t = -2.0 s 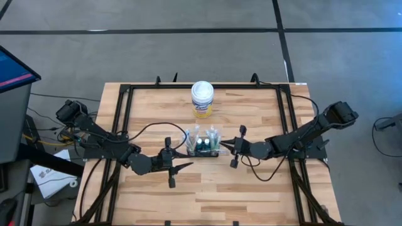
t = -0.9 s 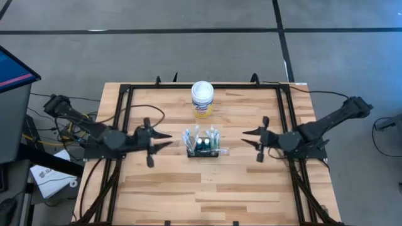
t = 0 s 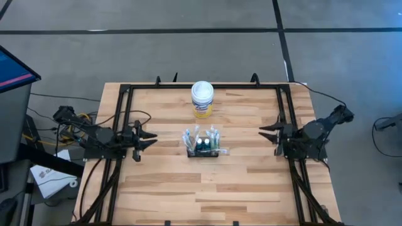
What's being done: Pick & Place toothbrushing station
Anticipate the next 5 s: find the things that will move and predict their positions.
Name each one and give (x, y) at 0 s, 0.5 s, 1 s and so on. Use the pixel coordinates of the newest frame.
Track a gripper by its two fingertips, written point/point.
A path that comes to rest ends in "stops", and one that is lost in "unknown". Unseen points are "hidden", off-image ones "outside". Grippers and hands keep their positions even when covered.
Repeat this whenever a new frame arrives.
robot's left gripper: (157, 135)/(157, 139) (159, 138)/(159, 141) (158, 136)/(158, 140) (153, 118)/(153, 121) stops
robot's right gripper: (259, 132)/(260, 128) (259, 132)/(260, 128) (261, 130)/(261, 126) (256, 134)/(256, 131) (256, 123)/(257, 120) stops

